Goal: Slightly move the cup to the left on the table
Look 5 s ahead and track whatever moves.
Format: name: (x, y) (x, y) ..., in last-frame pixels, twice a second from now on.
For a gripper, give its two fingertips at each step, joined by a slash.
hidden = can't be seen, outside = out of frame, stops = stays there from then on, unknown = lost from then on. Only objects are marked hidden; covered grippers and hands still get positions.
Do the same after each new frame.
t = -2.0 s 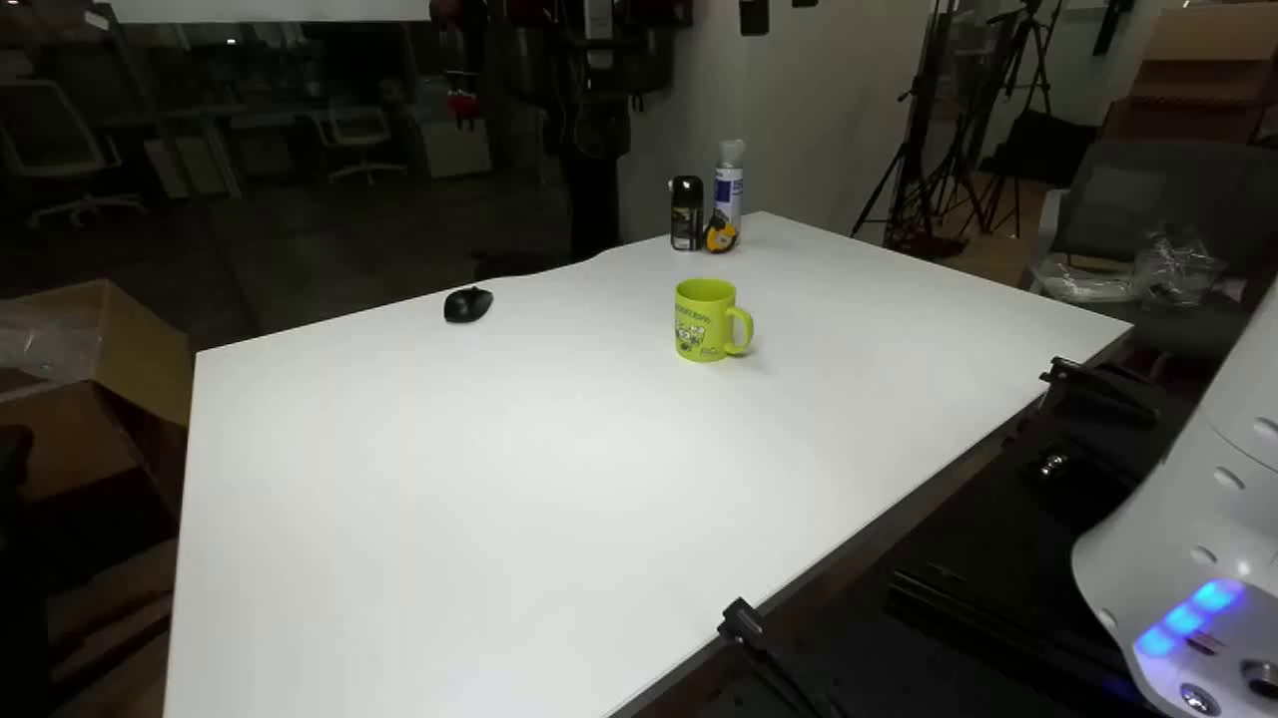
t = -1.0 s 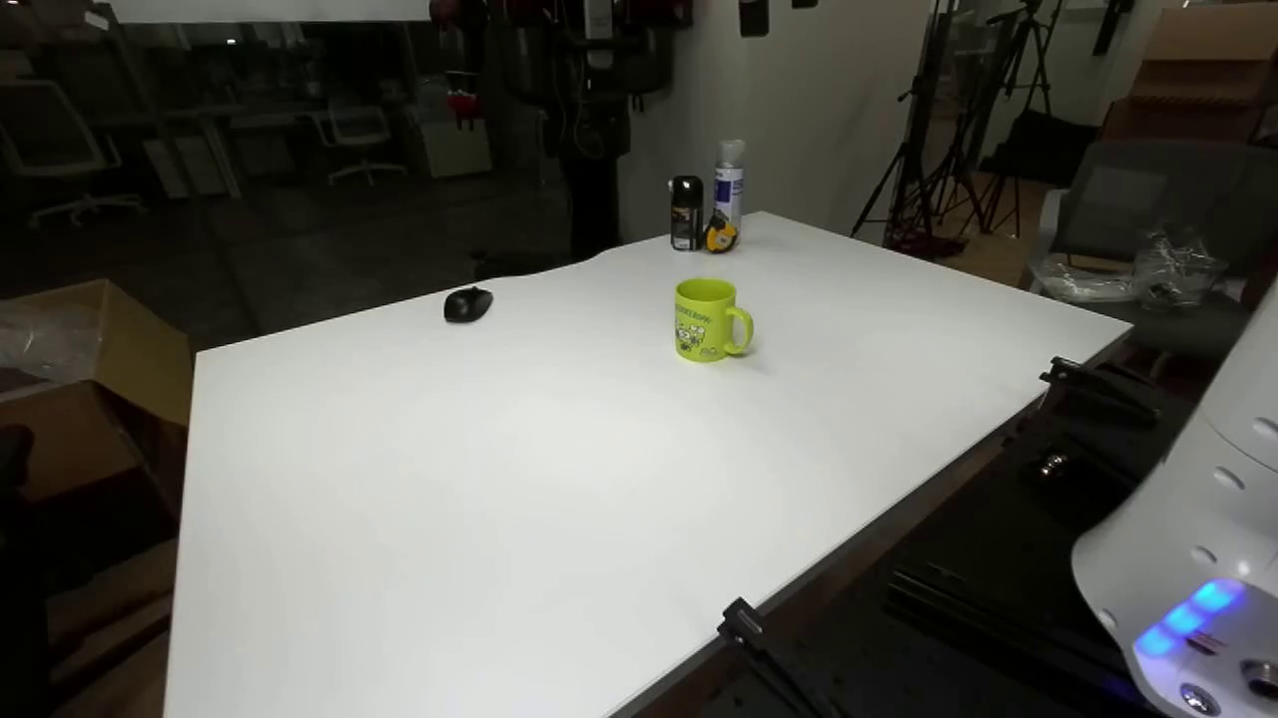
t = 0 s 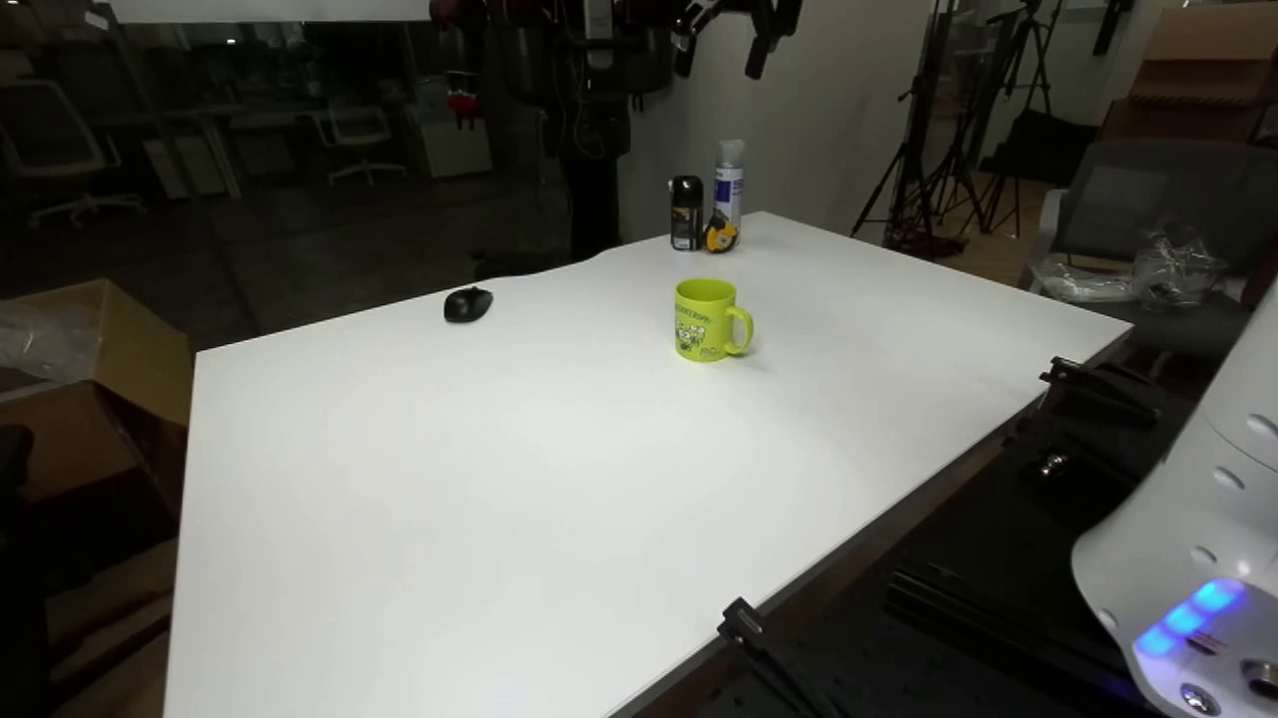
gripper: (748, 76)/(684, 75) (780, 119)/(715, 121) (787, 158)/(723, 157) (783, 236)/(723, 237) (790, 250)/(737, 260) (785, 256)/(746, 286) (750, 278)/(710, 304) (753, 286)/(714, 313) (774, 296)/(732, 322) (796, 302)/(749, 323) (799, 307)/(767, 320)

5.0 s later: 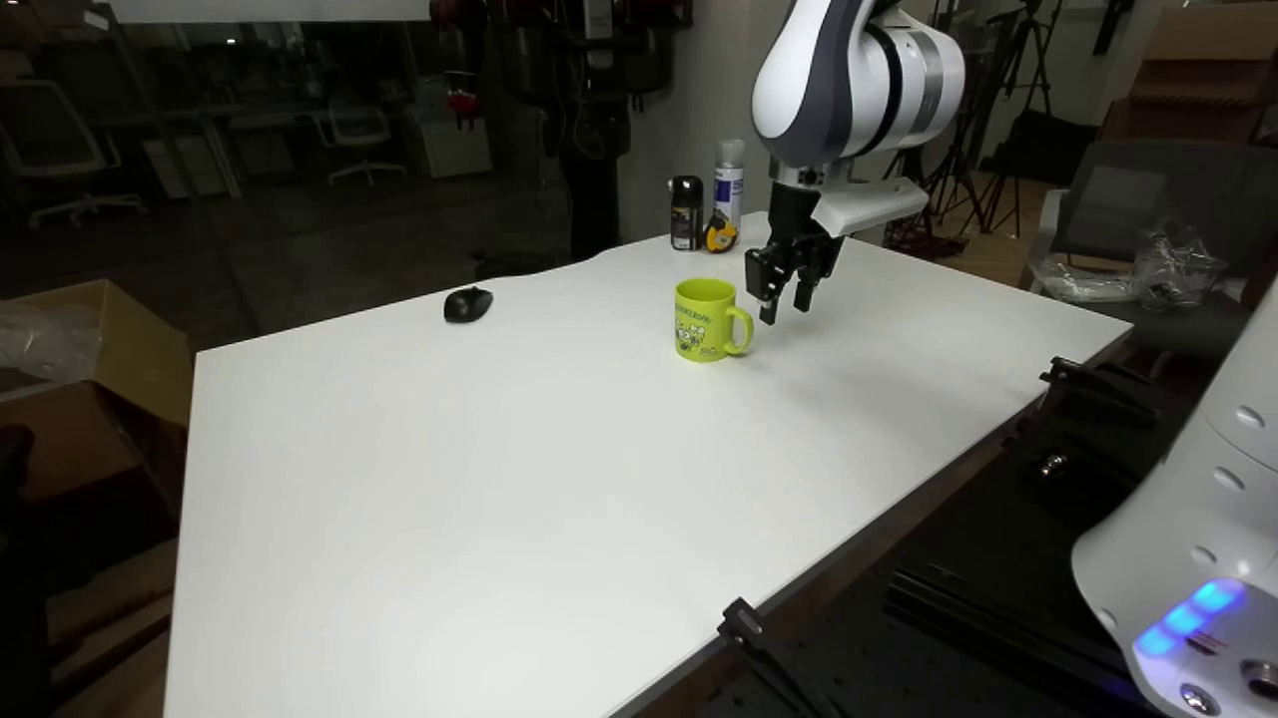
gripper: (799, 307)/(767, 320) (778, 310)/(772, 314) (761, 313)/(761, 313) (756, 299)/(756, 299) (763, 286)/(750, 297) (788, 269)/(759, 295) (759, 252)/(726, 278) (750, 255)/(716, 280) (718, 275)/(678, 295) (713, 281)/(672, 299) (722, 286)/(680, 302)

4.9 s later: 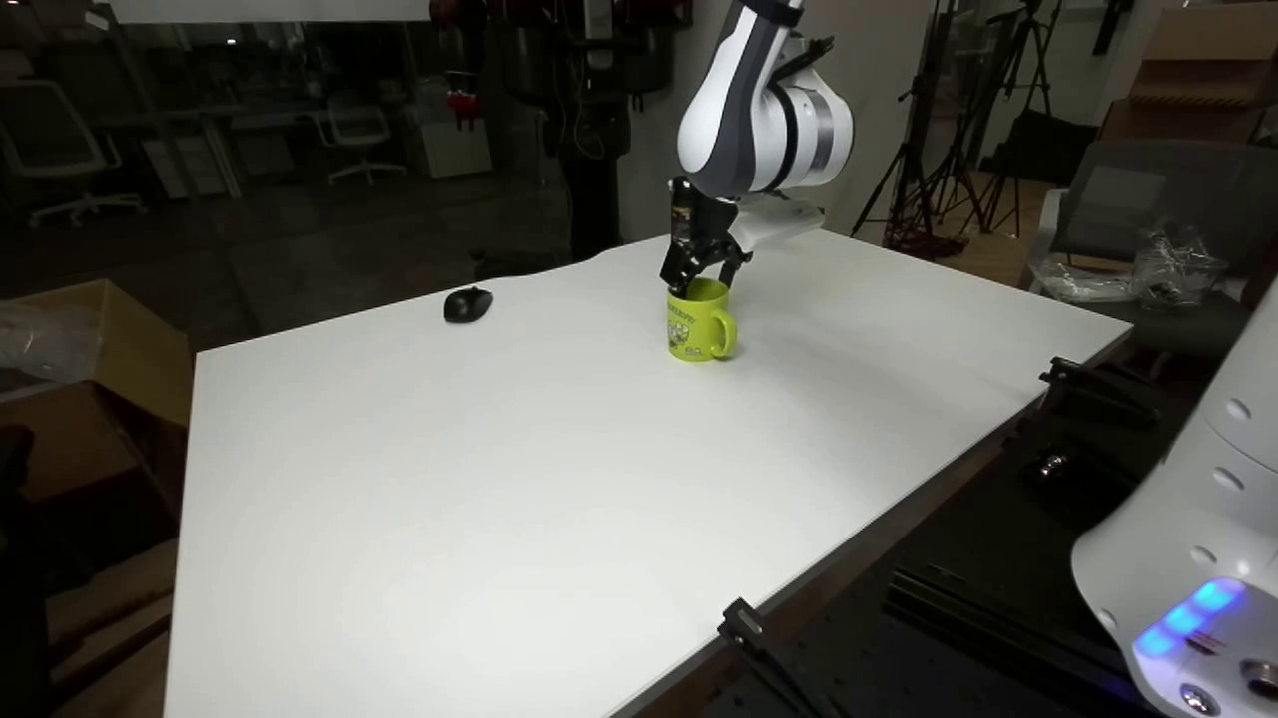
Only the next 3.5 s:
green mug: (699, 321) (699, 321) (686, 325) (673, 330) (673, 344) (673, 355) stops
gripper: (721, 286)/(679, 302) (720, 291)/(687, 302) (703, 299)/(692, 303) (692, 309)/(687, 313) (686, 330)/(674, 347) (693, 270)/(692, 304) (670, 233)/(653, 268) (670, 234)/(651, 269)

